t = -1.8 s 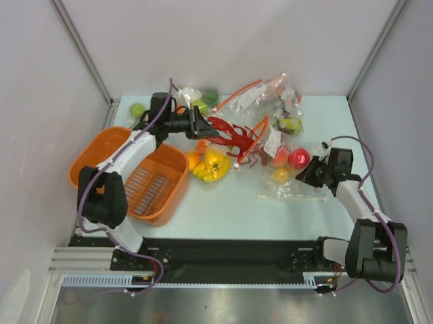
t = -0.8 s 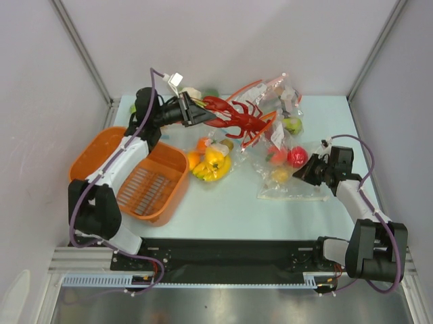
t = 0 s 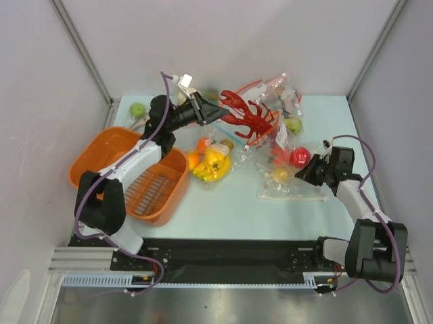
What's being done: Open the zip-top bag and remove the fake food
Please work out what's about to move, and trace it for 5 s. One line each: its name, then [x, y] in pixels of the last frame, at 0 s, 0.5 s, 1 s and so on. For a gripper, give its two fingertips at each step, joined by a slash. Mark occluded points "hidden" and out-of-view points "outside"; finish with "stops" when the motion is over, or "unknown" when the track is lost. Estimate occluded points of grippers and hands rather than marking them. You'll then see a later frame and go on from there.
red toy lobster: [250, 117] [252, 119] [256, 115] [242, 112] [218, 108] [184, 117] [145, 132] [134, 141] [131, 165] [143, 179] [143, 183]
clear zip-top bag with orange zipper: [288, 160] [287, 161] [288, 161] [284, 163] [282, 164] stops
toy peach: [279, 157] [280, 160] [281, 160] [276, 161] [272, 163] [270, 164] [269, 165] [267, 166] stops
robot's left gripper: [228, 110]/[229, 110] [235, 110]/[236, 110] [237, 106]/[238, 105] [219, 94]/[220, 94] [199, 94]/[201, 94] [153, 105]/[155, 104] [126, 131]/[128, 130] [109, 134]/[112, 133] [111, 153]/[115, 150] [103, 158]/[125, 145] [148, 133]/[170, 130]

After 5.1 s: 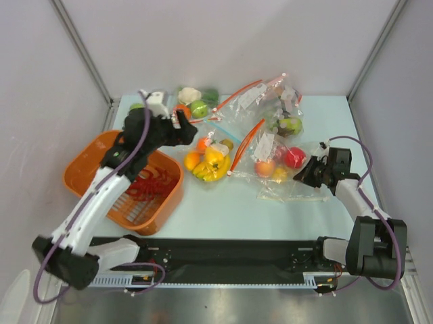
clear zip-top bag with orange zipper: [279, 166] [280, 166] [280, 166] [280, 168] [282, 170] [283, 171] stops
toy peach: [265, 167] [266, 168] [266, 169] [266, 173] [268, 177] [271, 181] [274, 185] [275, 186] [273, 183] [264, 177] [243, 164]
red toy apple: [294, 157] [294, 157] [294, 158] [291, 159] [288, 161] [287, 163] [287, 163] [288, 163] [290, 163] [293, 162] [294, 162]
robot's left gripper: [175, 128]/[195, 129] [231, 120]/[238, 122] [244, 138]/[249, 140] [253, 159]/[256, 161] [263, 167]/[268, 172] [265, 171]/[275, 182] [269, 172]/[280, 186] [269, 182]/[278, 193] [268, 182]/[275, 192] [257, 176]/[265, 185] [241, 166]/[249, 174]

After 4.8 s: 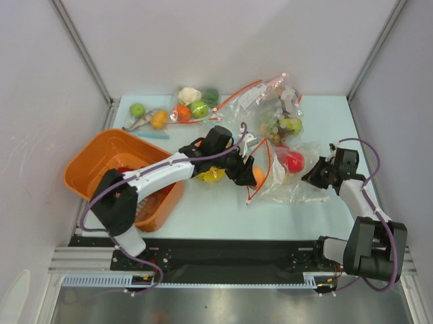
toy peach: [255, 176] [219, 140] [135, 120] [121, 139] [122, 148] [125, 159] stops
robot's left gripper: [248, 174]/[255, 183] [211, 140]/[222, 146] [124, 125]/[140, 122] [111, 145]/[126, 139] [108, 153]/[129, 146] [122, 137]/[144, 134] [212, 123]/[221, 127] [256, 154]/[261, 157] [262, 157]/[267, 161] [267, 163]/[272, 166] [270, 162]/[275, 165]
robot's right gripper: [303, 178]/[303, 178] [303, 178]/[303, 178] [303, 178]/[303, 178] [303, 178]/[303, 178] [303, 178]/[303, 178] [303, 179]/[303, 179] [303, 179]/[303, 179] [304, 179]/[304, 179] [304, 178]/[304, 178] [308, 171]/[310, 172] [311, 161]/[319, 166]

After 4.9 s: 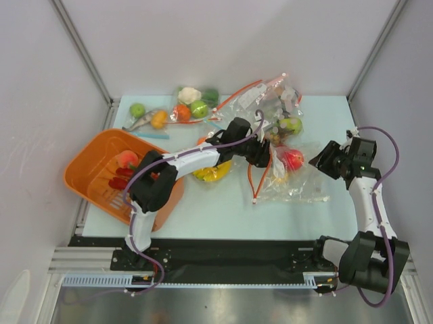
clear zip-top bag with orange zipper: [288, 172] [290, 171] [290, 171] [290, 172] [289, 172] [286, 175] [282, 179] [279, 179] [281, 181] [287, 182] [293, 182]
red toy apple: [293, 160] [295, 155] [293, 155] [292, 156] [288, 157] [285, 159] [281, 161] [278, 162] [276, 166] [267, 165] [240, 154]
yellow toy lemon: [281, 176] [281, 176] [280, 176] [280, 176] [279, 176] [276, 177] [270, 179] [267, 178] [268, 183] [275, 183] [282, 183]
dark red toy fruit: [283, 154] hidden hidden hidden hidden hidden hidden hidden [283, 159] [287, 159] [293, 160]
robot's left gripper: [270, 162]/[275, 166] [274, 158]/[282, 164] [276, 159]/[284, 165] [276, 159]/[284, 165] [276, 160]/[285, 165] [275, 161]/[285, 166] [275, 162]/[286, 166] [276, 162]/[287, 167] [273, 167]/[283, 172] [261, 167]/[272, 173] [234, 154]/[245, 160]
robot's right gripper: [311, 162]/[319, 167] [311, 158]/[316, 163] [311, 148]/[322, 157] [308, 144]/[320, 155] [298, 153]/[301, 155] [296, 157]/[296, 157] [291, 161]/[291, 161] [288, 162]/[288, 162] [299, 162]/[299, 162] [307, 161]/[307, 161] [314, 160]/[314, 160]

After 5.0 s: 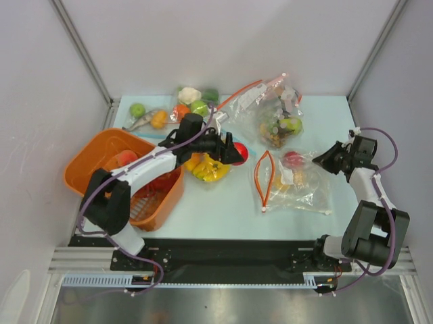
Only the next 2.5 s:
toy peach: [127, 160] hidden hidden hidden hidden [117, 158]
red toy apple: [237, 153] [182, 131] [145, 147] [145, 166] [138, 162] [133, 159]
robot's left gripper: [232, 153]/[243, 159] [178, 129]/[194, 131] [136, 154]/[156, 148] [136, 171]/[157, 163] [133, 169]/[155, 160] [121, 138]/[144, 129]
robot's right gripper: [314, 160]/[314, 160] [307, 150]/[320, 159] [310, 140]/[326, 149] [310, 140]/[326, 149] [310, 138]/[326, 147] [312, 126]/[329, 135]

